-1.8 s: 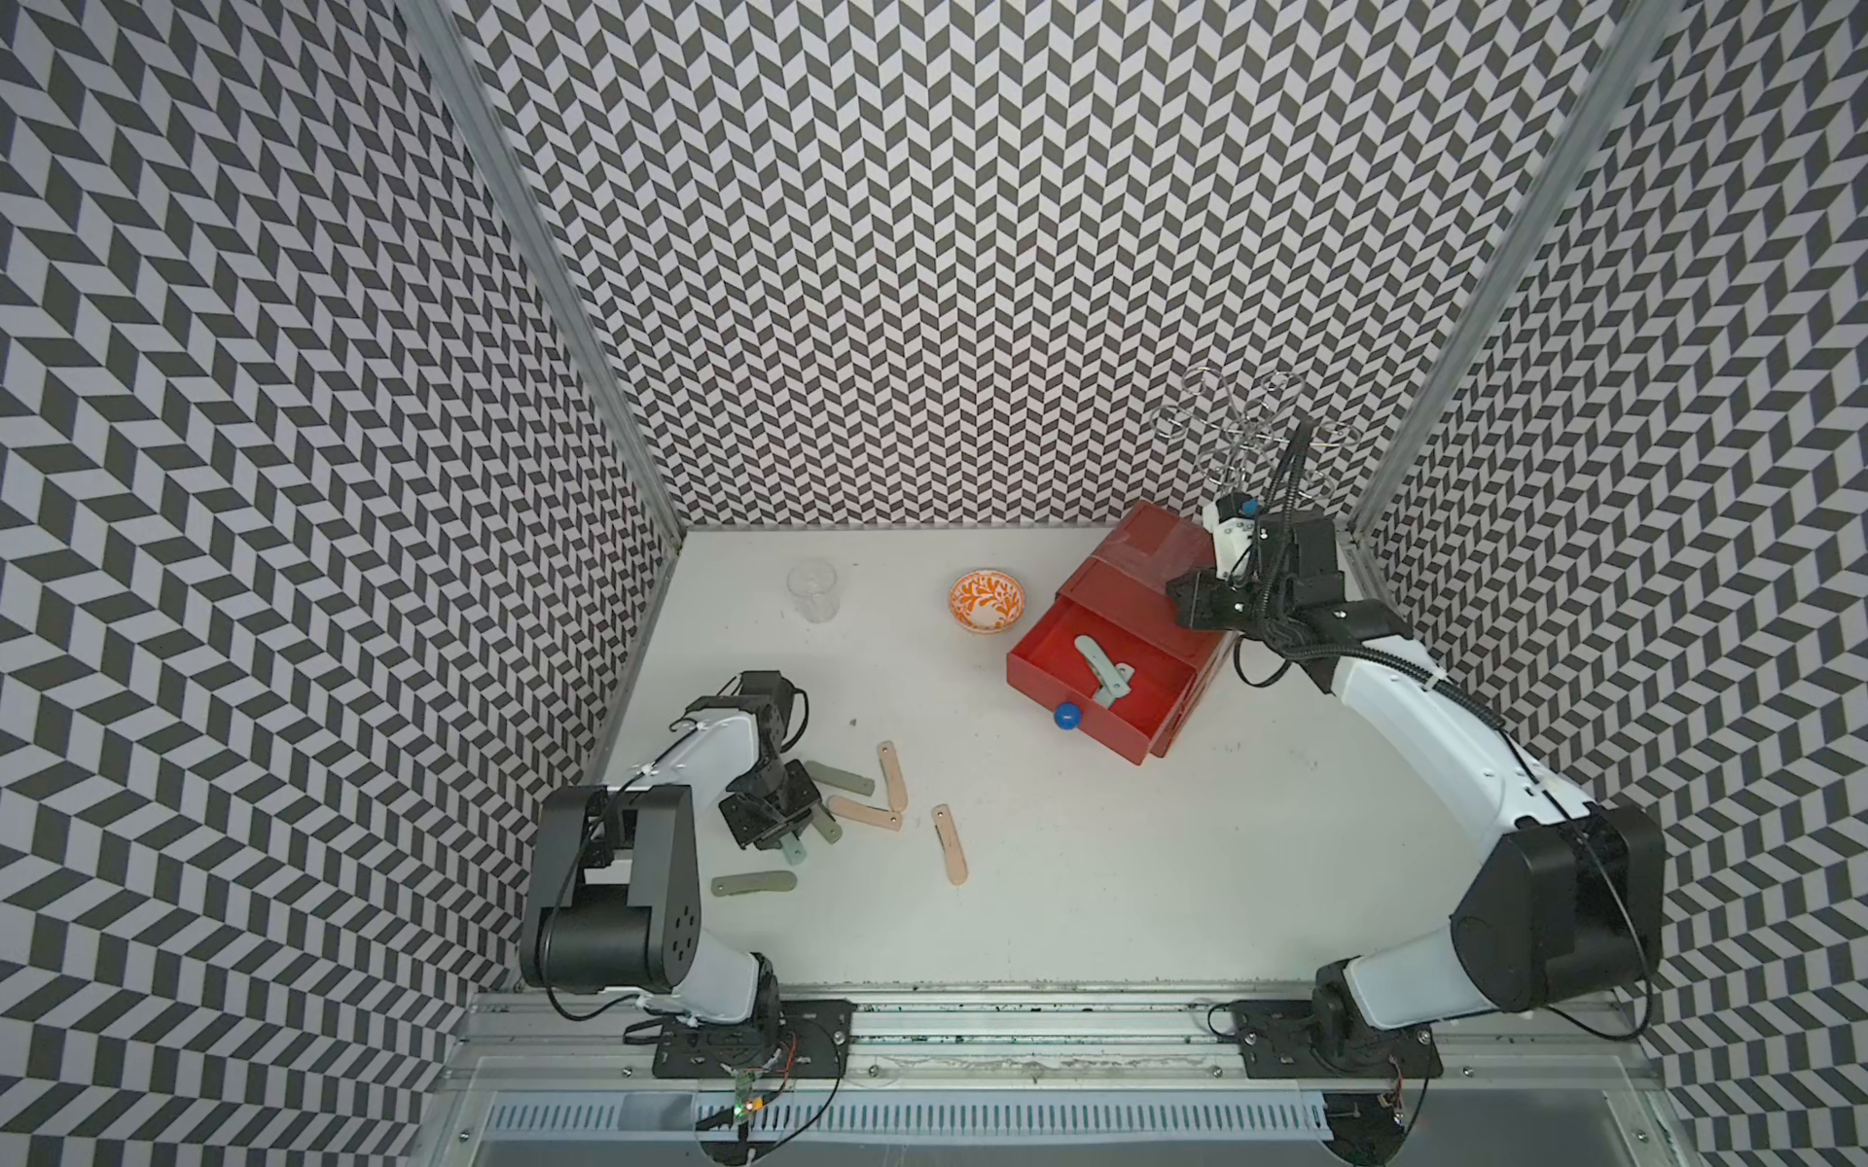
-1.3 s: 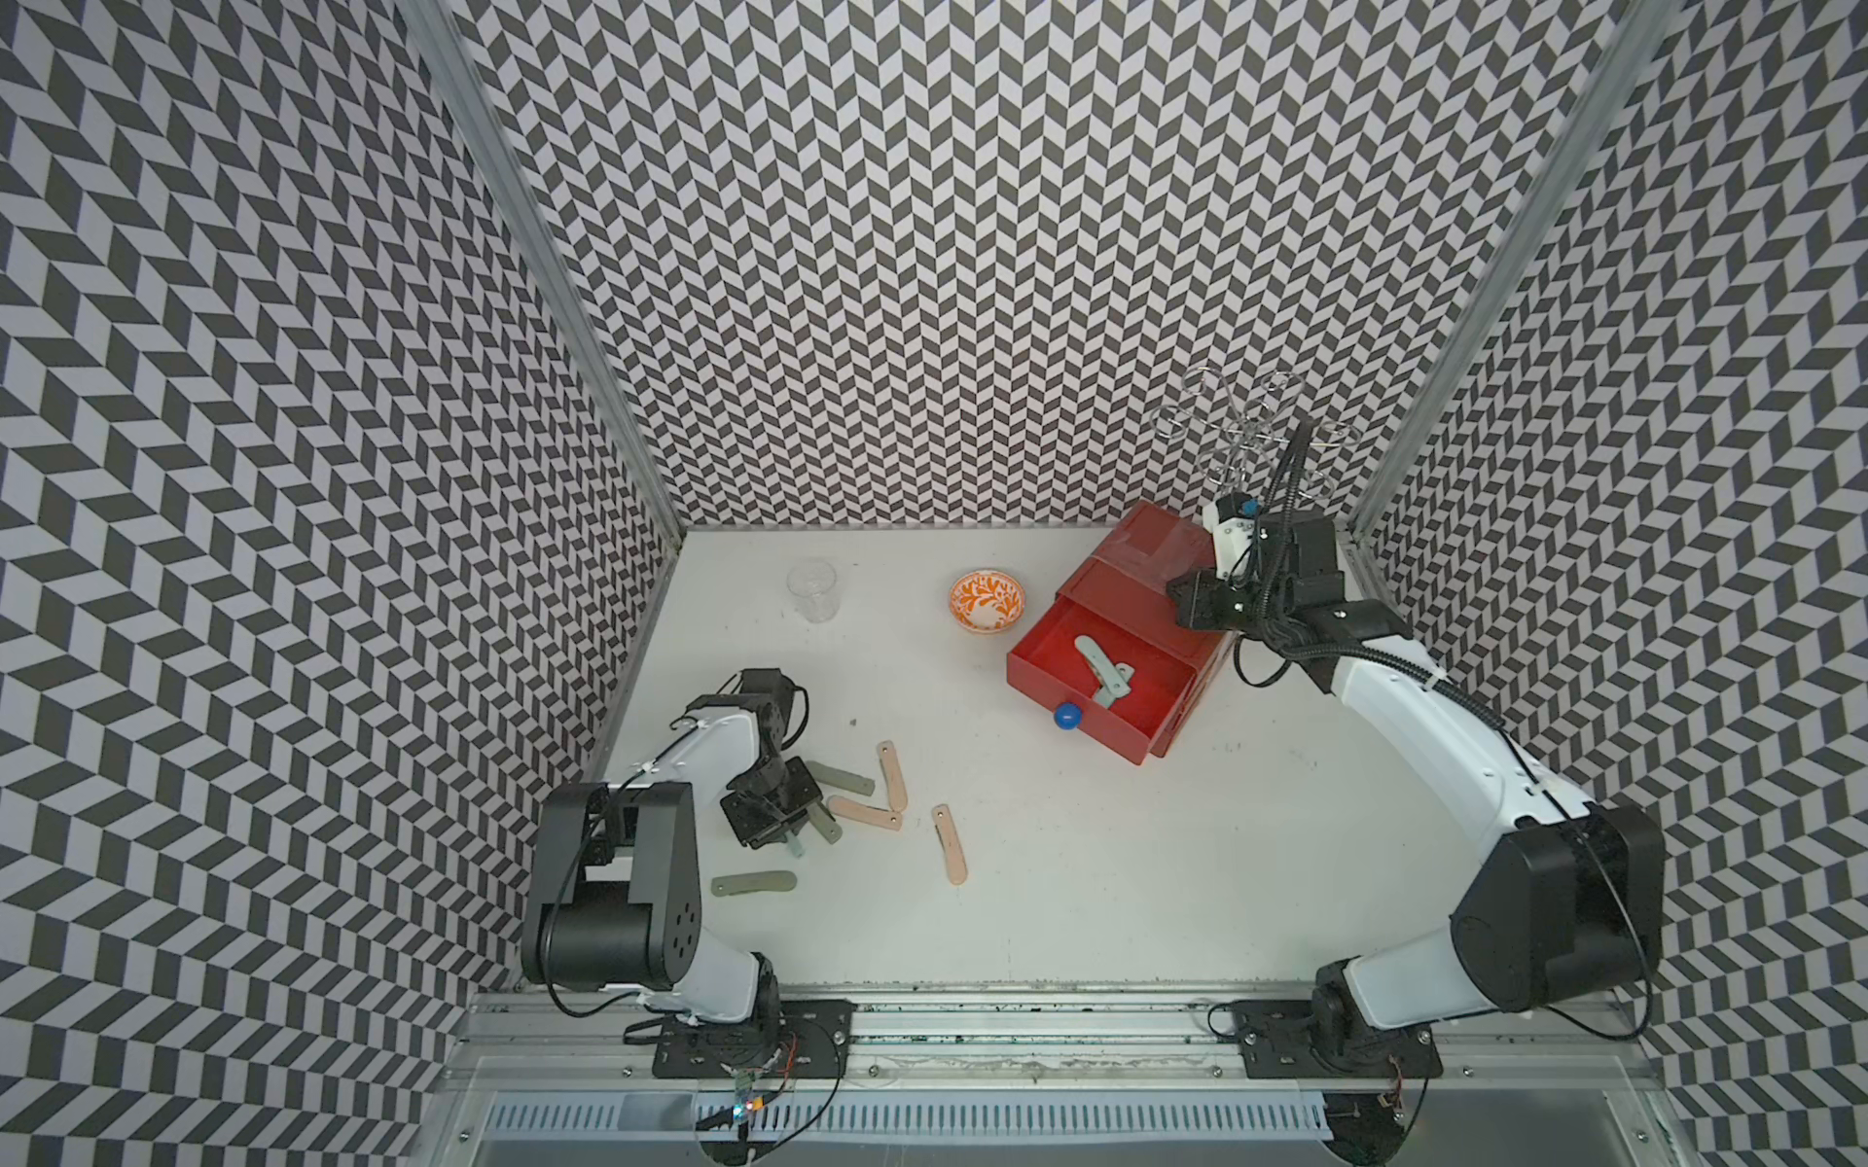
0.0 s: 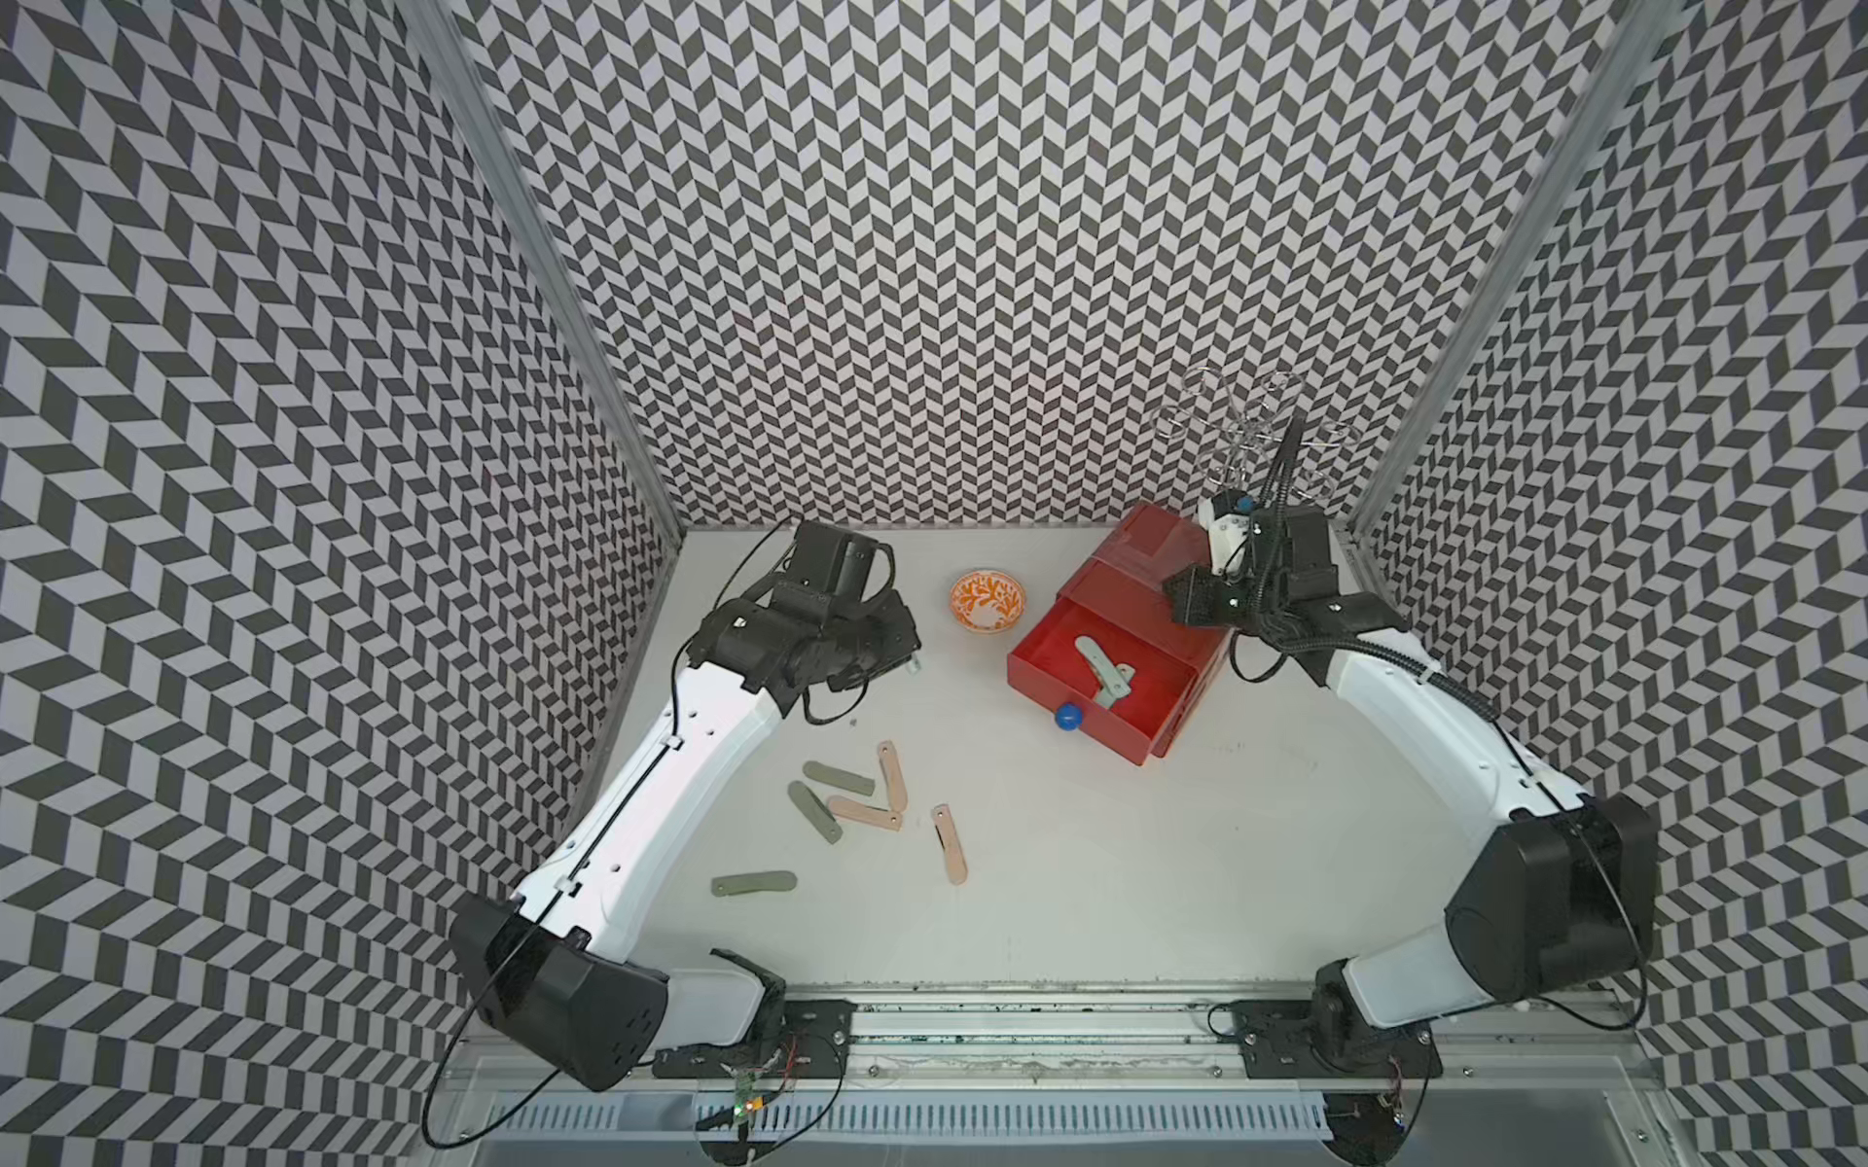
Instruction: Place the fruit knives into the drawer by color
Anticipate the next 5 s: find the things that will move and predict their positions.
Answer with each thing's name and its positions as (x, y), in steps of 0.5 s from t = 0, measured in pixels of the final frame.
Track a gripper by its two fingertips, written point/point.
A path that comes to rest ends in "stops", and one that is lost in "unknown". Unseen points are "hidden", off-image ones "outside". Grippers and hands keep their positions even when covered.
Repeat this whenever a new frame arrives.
light green fruit knife: (908, 645) (1030, 616) hidden hidden hidden hidden hidden (1153, 671) stops
left gripper: (902, 659)/(916, 639) (1024, 627)/(1036, 607) (1088, 652)/(1098, 632) (1113, 667)/(1124, 647) (1116, 676)/(1127, 655) (1118, 683)/(1130, 662) (1118, 686)/(1132, 662) (1118, 683)/(1138, 659) (1112, 677)/(1132, 654) (1074, 747)/(1089, 729) (1081, 737)/(1095, 719)

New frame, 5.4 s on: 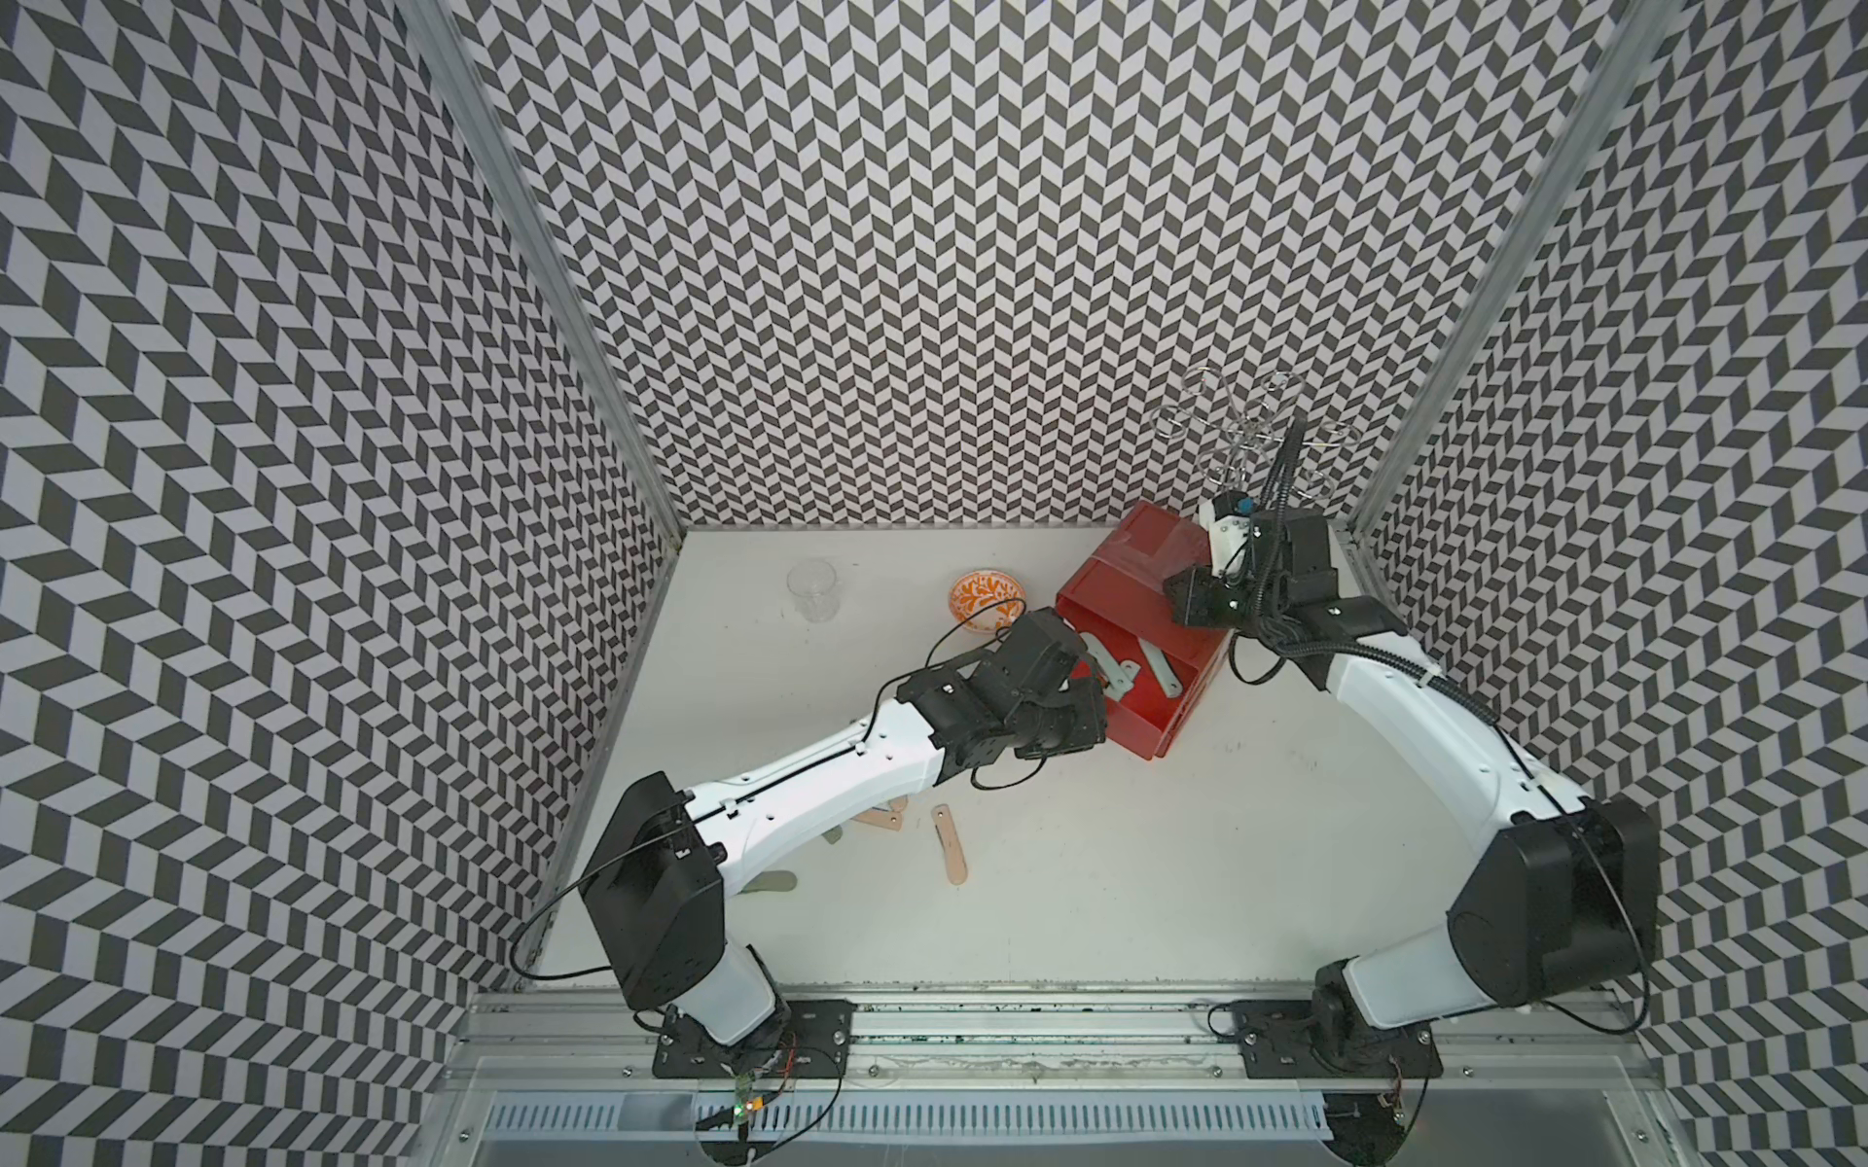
red drawer with blue knob: (1112, 665) (1124, 651) (1129, 643) stops
left gripper: (1094, 732)/(1106, 715) (1103, 706)/(1115, 689) (1115, 691)/(1127, 674) (1125, 682)/(1137, 664) (1129, 675)/(1141, 658) (1123, 654)/(1137, 635) (1089, 702)/(1100, 678) (1077, 724)/(1087, 700) (1091, 726)/(1098, 704) (1104, 715)/(1108, 694) (1107, 707)/(1108, 686)

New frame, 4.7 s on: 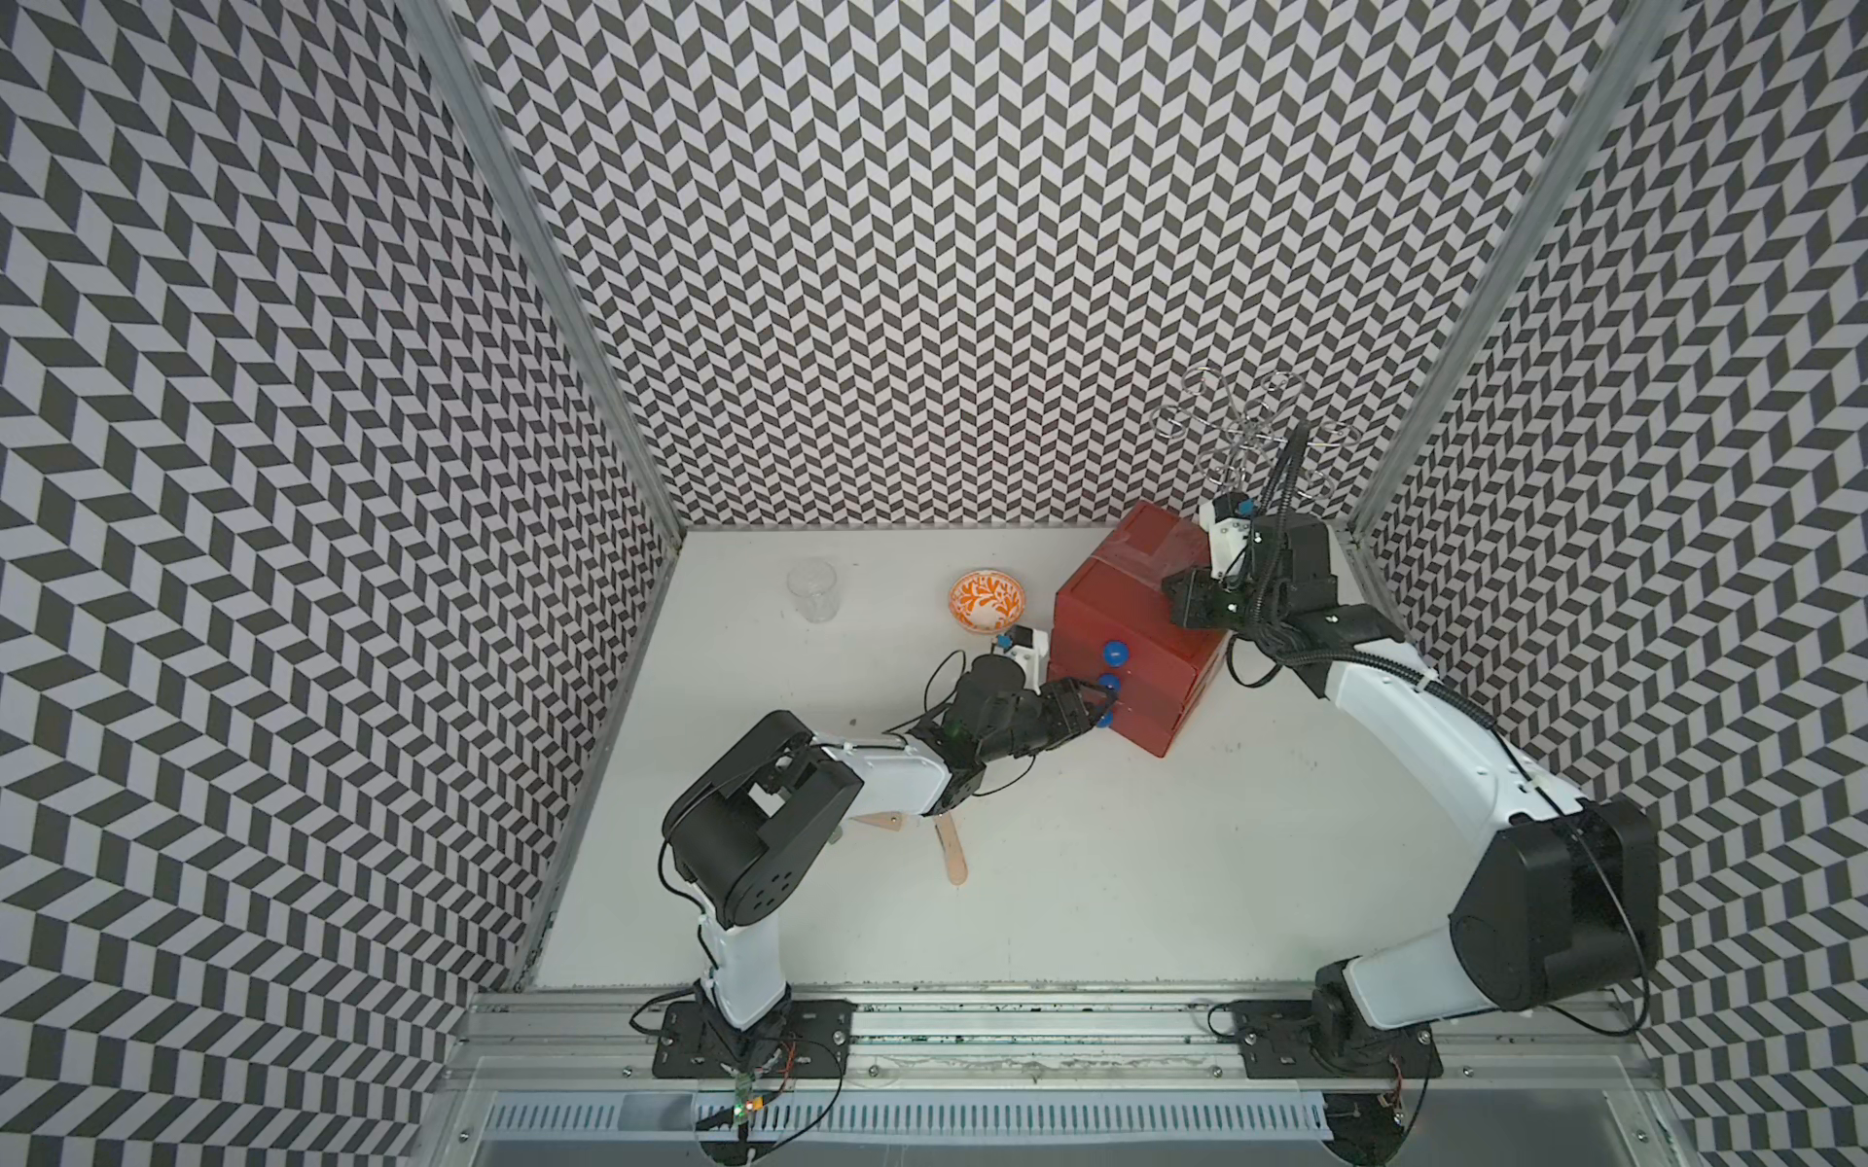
left gripper: (1106, 709)/(1109, 689) (1108, 705)/(1107, 685) (1112, 698)/(1106, 681) (1117, 691)/(1108, 678) (1111, 693)/(1102, 682) (1097, 715)/(1088, 703) (1085, 734)/(1076, 723) (1080, 744)/(1069, 726) (1072, 758)/(1056, 736) (1039, 780)/(1020, 765) (997, 803)/(986, 795)

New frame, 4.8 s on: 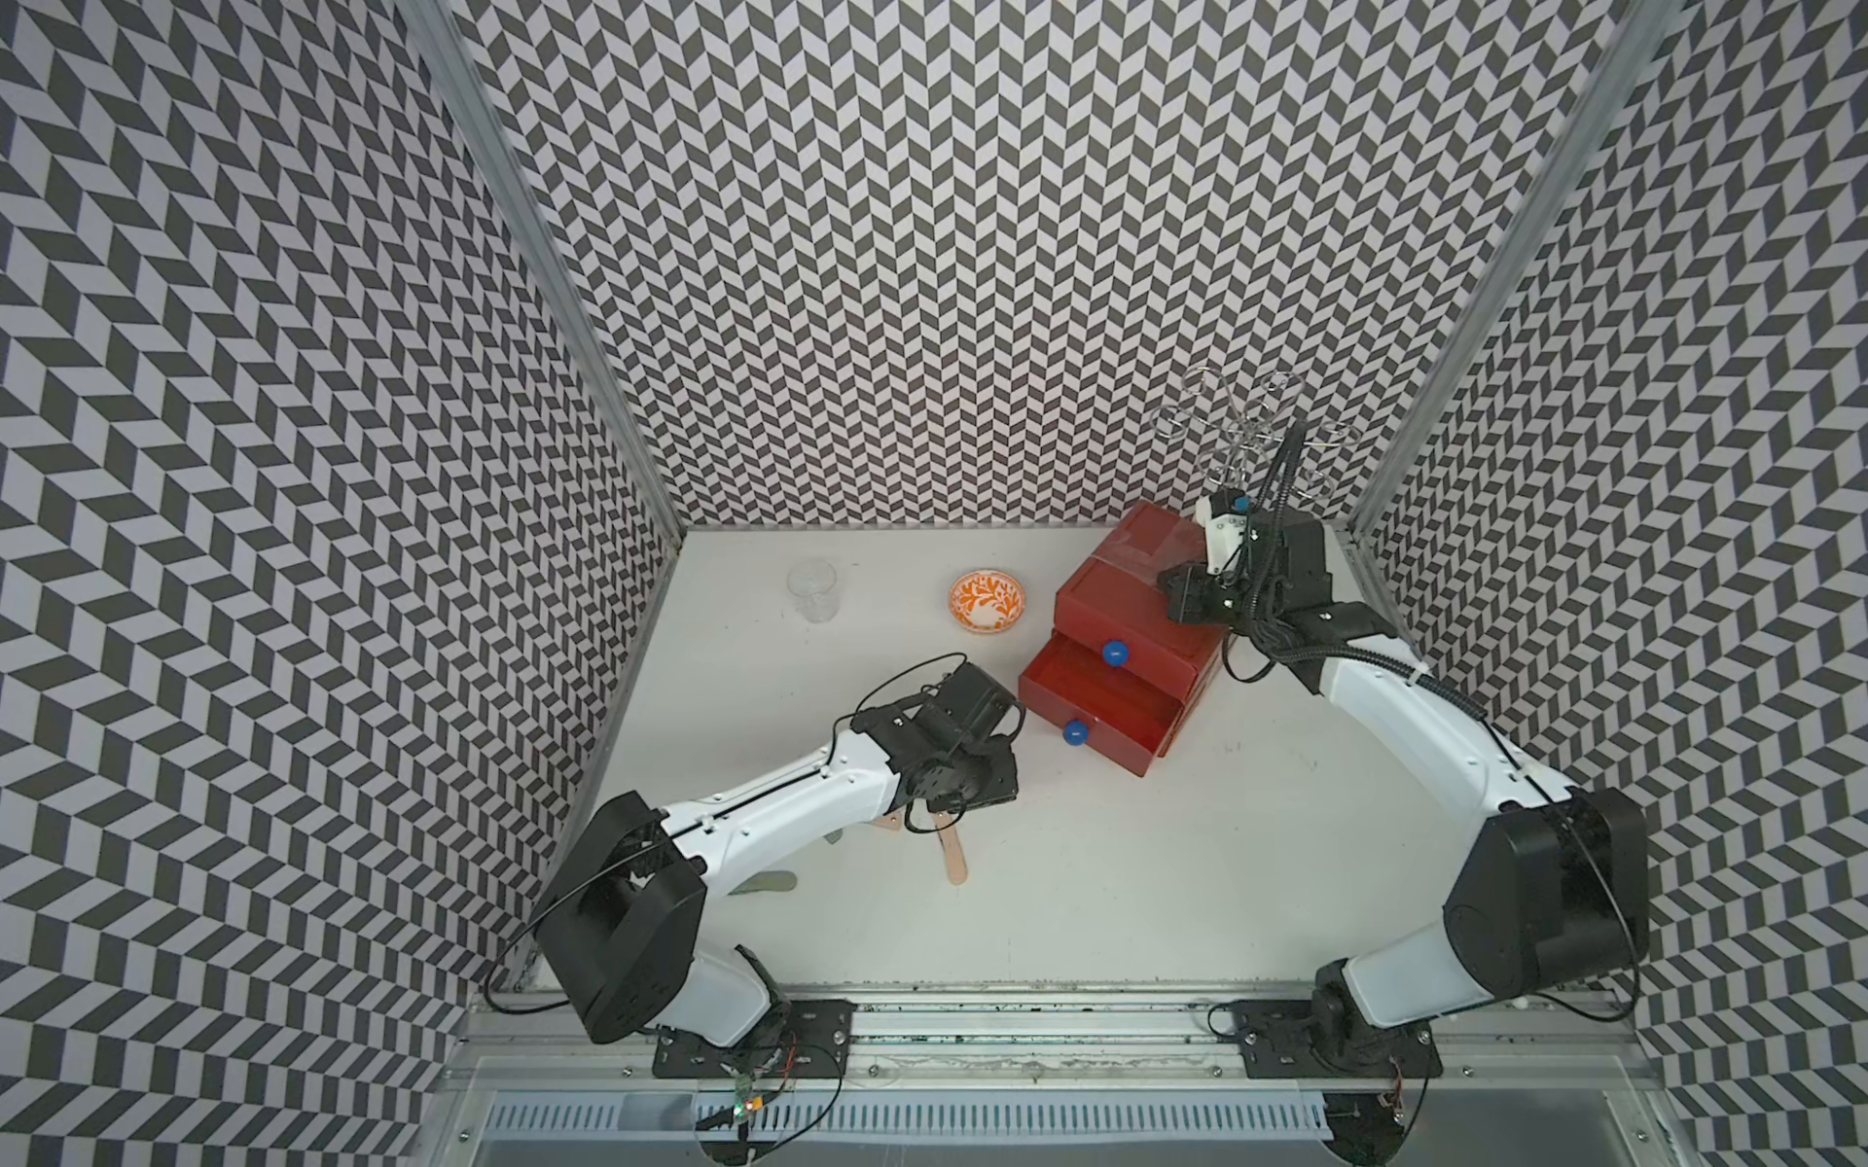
pink fruit knife: (949, 843) (948, 844) (947, 845) (946, 846) (943, 846) (943, 846) (942, 842) (940, 820) (954, 761) (996, 711) (1054, 669)
left gripper: (1010, 794)/(989, 785) (982, 814)/(982, 807) (953, 834)/(974, 830) (925, 855)/(966, 852) (931, 852)/(954, 852) (931, 852)/(954, 852) (931, 848)/(954, 848) (928, 826)/(952, 826) (943, 770)/(966, 767) (985, 722)/(1008, 715) (1046, 681)/(1063, 669)

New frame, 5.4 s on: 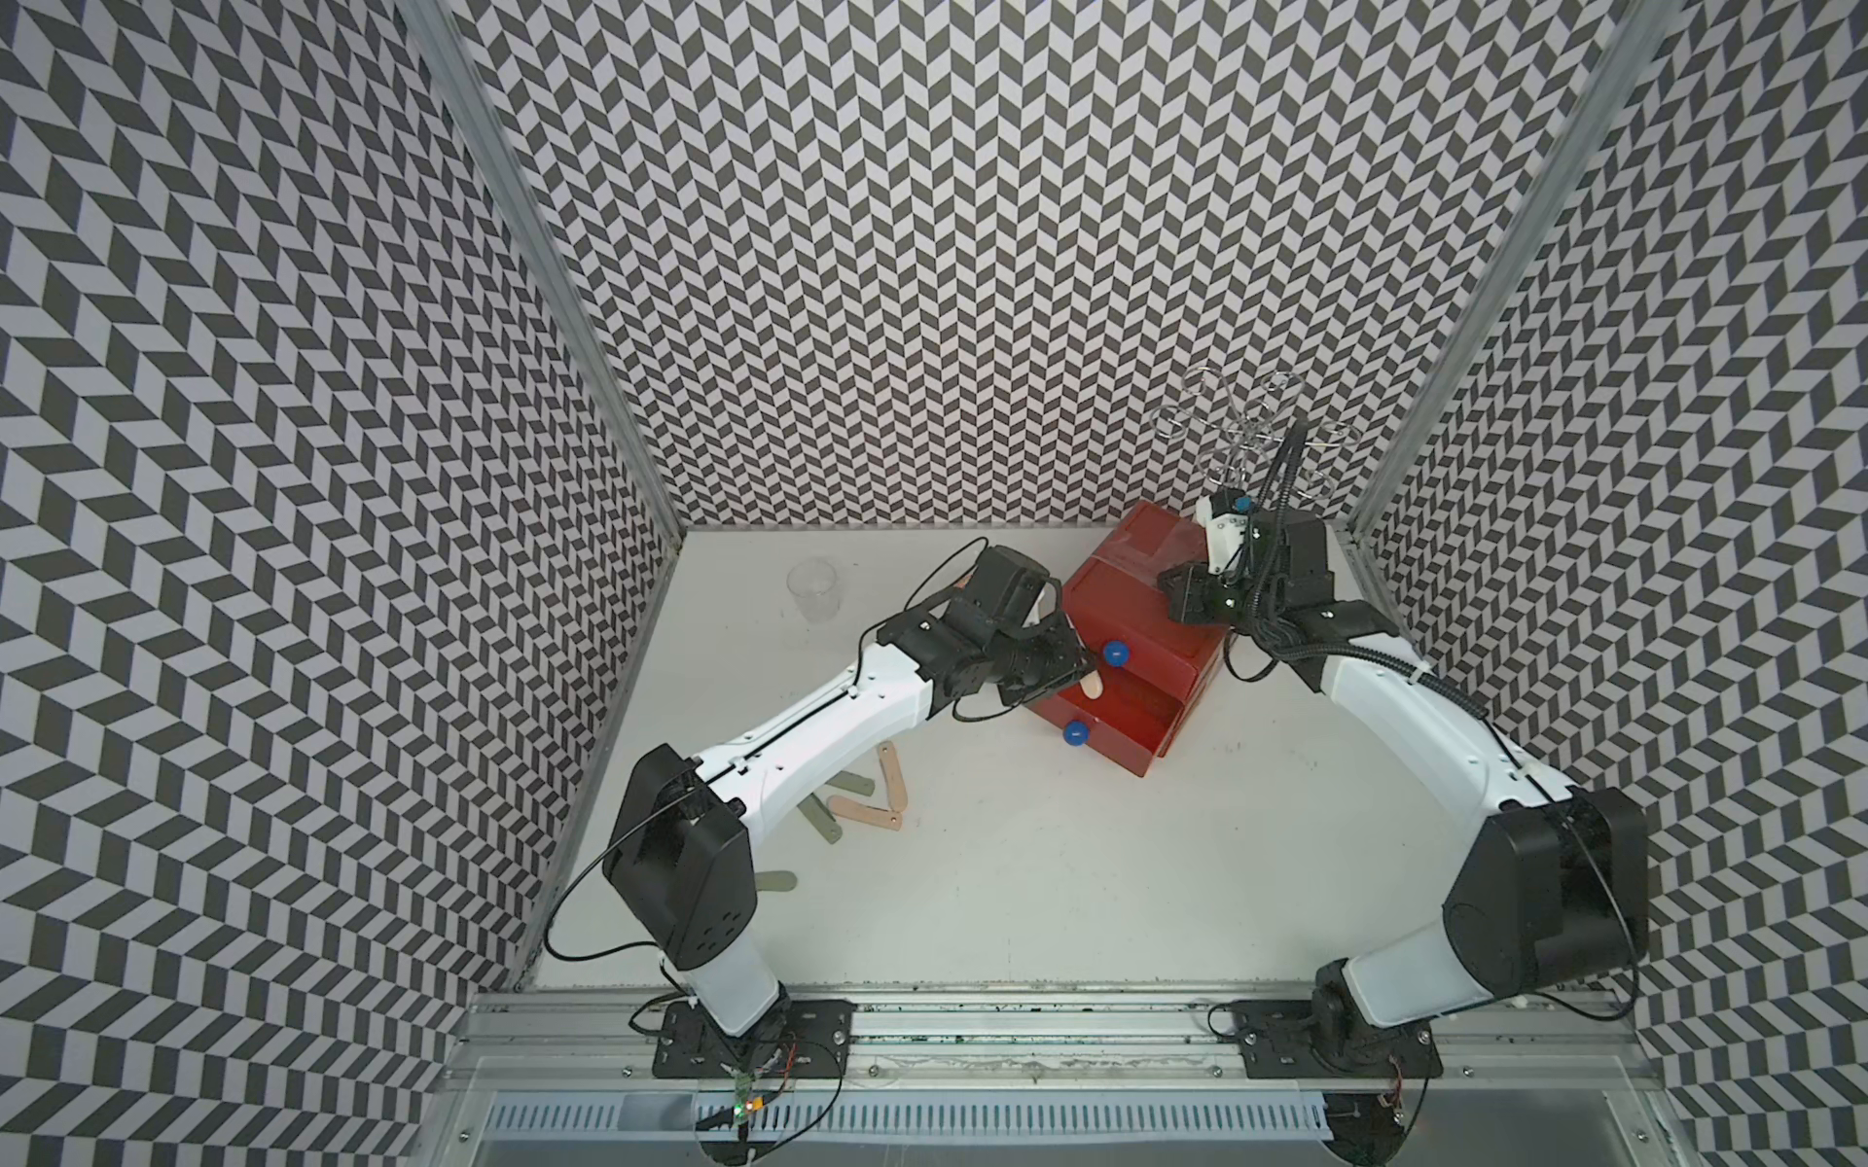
pink fruit knife: (1080, 662) (1085, 679) (1086, 683) (1089, 686) stops
left gripper: (1071, 674)/(1089, 662) (1076, 691)/(1093, 679) (1078, 695)/(1095, 683) (1083, 698)/(1097, 686) (1083, 699)/(1097, 687) (1082, 701)/(1098, 688) (1074, 697)/(1096, 680) (1039, 684)/(1062, 671) (939, 736)/(971, 729) (878, 770)/(915, 767) (877, 775)/(912, 773)

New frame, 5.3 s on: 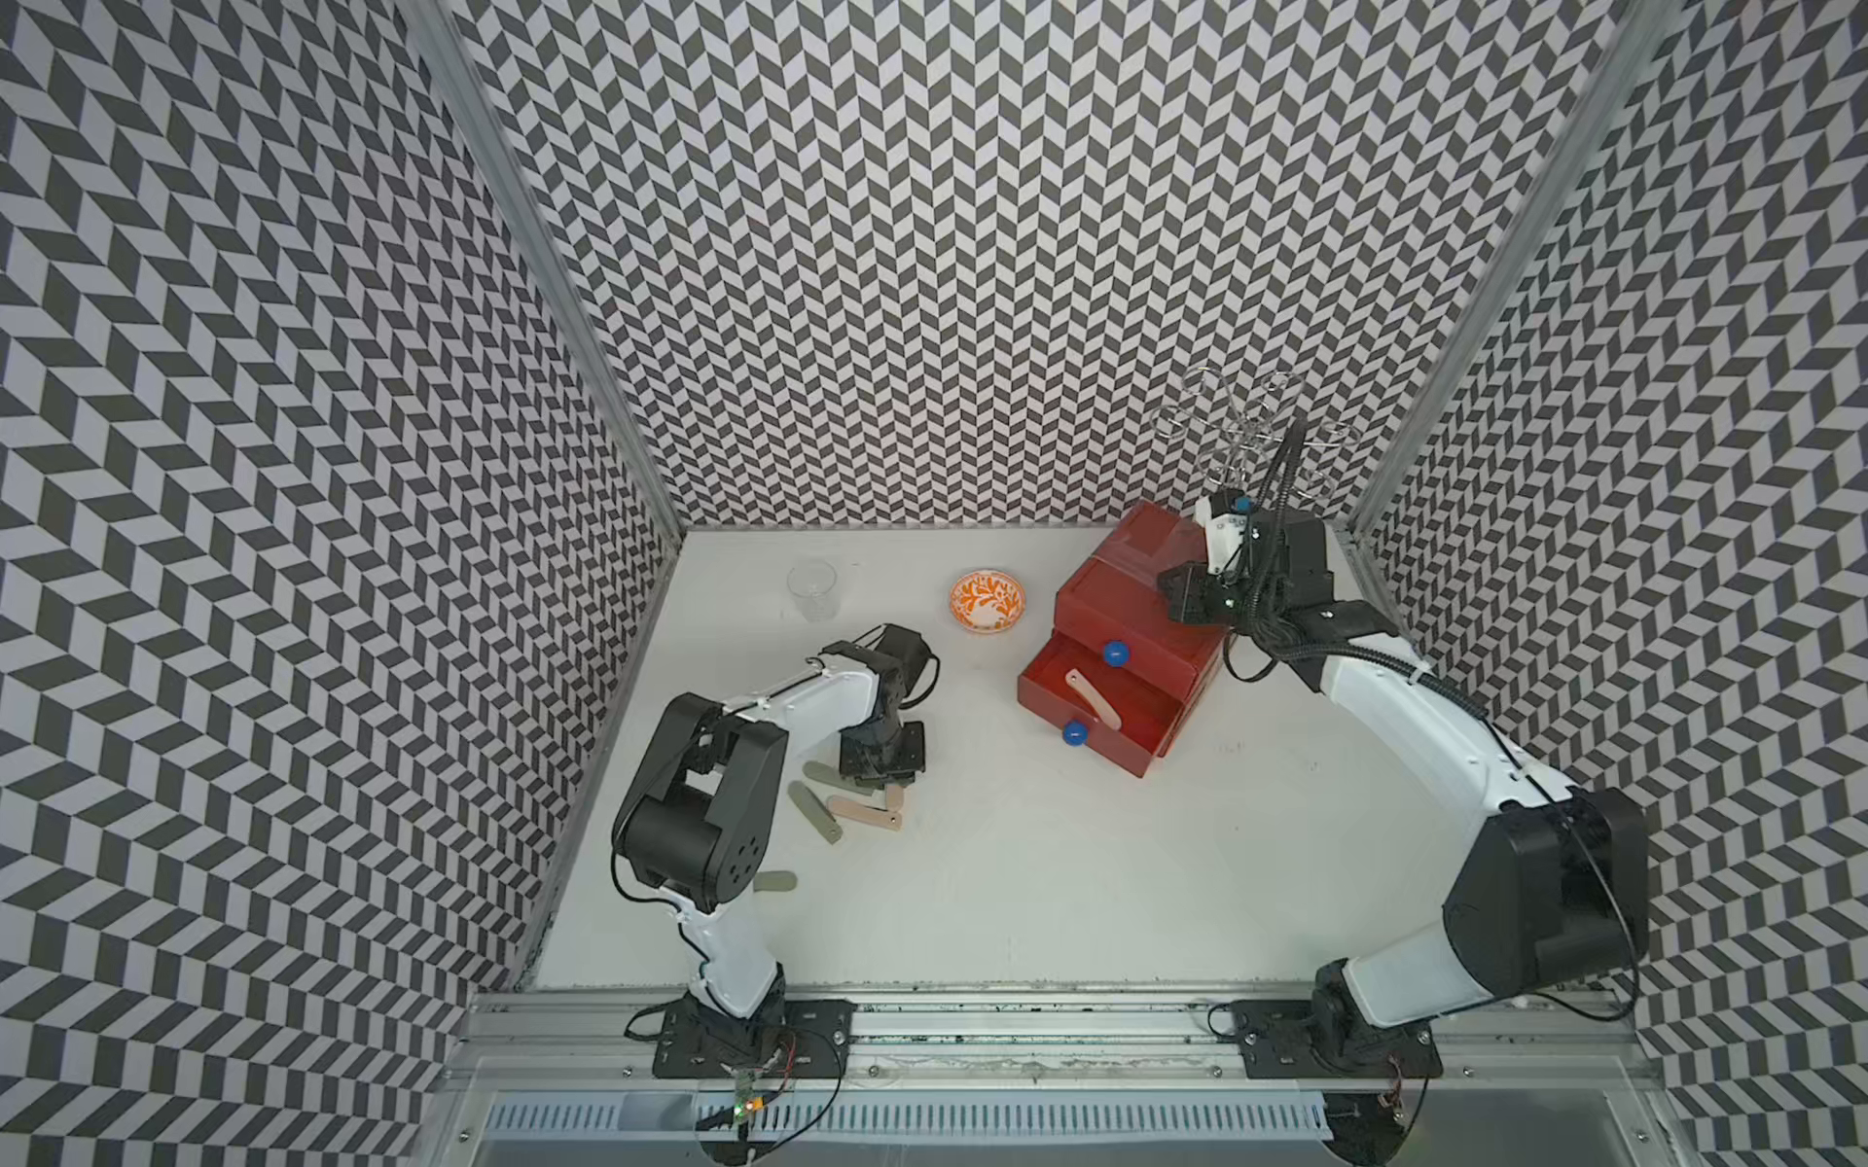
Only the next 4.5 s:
pink fruit knife: (893, 776) (893, 776) (893, 776) (891, 776) (893, 760) (910, 718) (954, 688) (1021, 675) (1080, 670) (1080, 677)
left gripper: (876, 779)/(911, 776) (882, 776)/(905, 776) (882, 776)/(905, 776) (880, 776)/(903, 776) (881, 761)/(905, 760) (898, 724)/(922, 719) (945, 698)/(966, 689) (1013, 686)/(1032, 675) (1071, 682)/(1089, 670) (1071, 689)/(1089, 677)

